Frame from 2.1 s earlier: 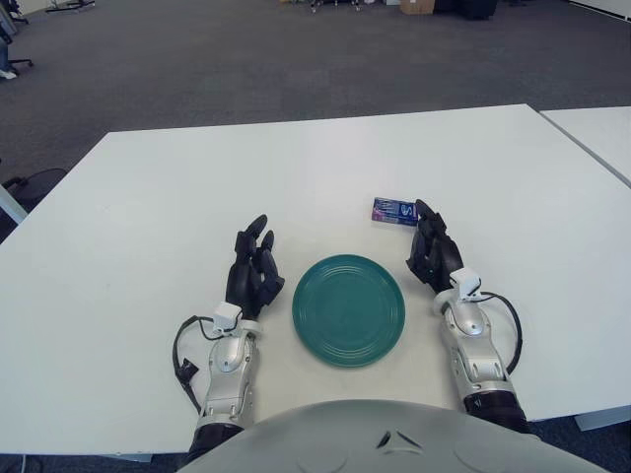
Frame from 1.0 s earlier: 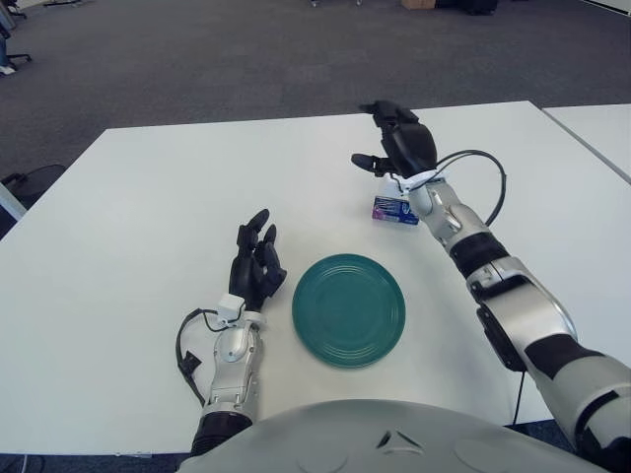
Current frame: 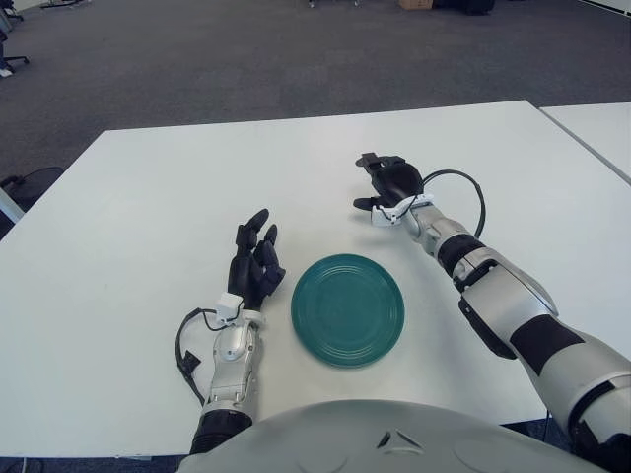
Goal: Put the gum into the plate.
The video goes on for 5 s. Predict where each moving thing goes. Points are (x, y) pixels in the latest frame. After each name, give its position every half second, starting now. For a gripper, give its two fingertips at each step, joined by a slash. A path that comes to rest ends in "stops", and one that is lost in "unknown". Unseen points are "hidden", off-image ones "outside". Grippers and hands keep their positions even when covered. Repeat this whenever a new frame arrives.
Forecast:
blue gum pack: hidden (394, 211) (395, 211) (397, 210) (401, 211) (406, 217) (408, 231) (388, 213) (364, 188) (346, 226) (354, 269)
left gripper: (283, 271)/(266, 210) (282, 270)/(272, 213) (284, 269)/(277, 215) (285, 270)/(278, 215) (286, 270)/(279, 215) (285, 271)/(278, 216) stops
right gripper: (355, 203)/(357, 163) (366, 224)/(370, 187) (372, 222)/(379, 188) (381, 222)/(389, 189) (389, 226)/(393, 194) (398, 234)/(397, 202) (406, 248)/(397, 214) (386, 233)/(377, 196) (358, 212)/(352, 171) (349, 252)/(331, 208) (361, 294)/(331, 254)

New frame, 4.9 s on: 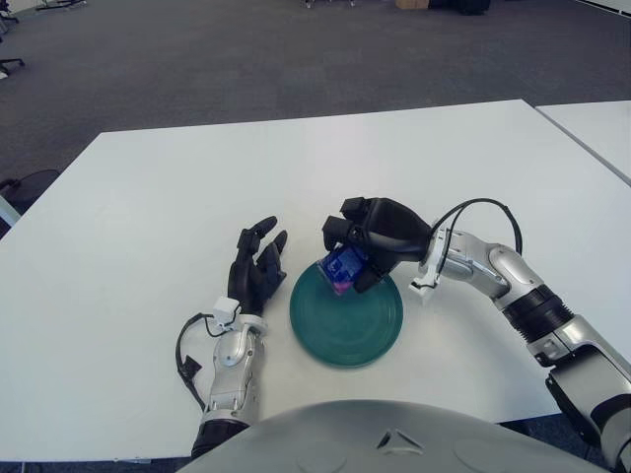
blue gum pack: (351, 261) (365, 300) (367, 302) (360, 297) (355, 293) stops
left gripper: (284, 274)/(274, 218) (286, 274)/(276, 218) (287, 275)/(277, 219) (279, 272)/(266, 217) (273, 269)/(258, 215) (275, 267)/(258, 213) (278, 267)/(261, 212) (286, 271)/(270, 213) (289, 276)/(274, 216) (286, 277)/(270, 217) (285, 278)/(269, 218)
right gripper: (357, 288)/(329, 246) (377, 318)/(340, 284) (381, 318)/(340, 283) (382, 313)/(323, 276) (382, 303)/(310, 261) (375, 272)/(320, 210) (370, 243)/(331, 169) (374, 227)/(356, 165) (400, 219)/(405, 156) (422, 242)/(425, 186) (420, 248)/(424, 192)

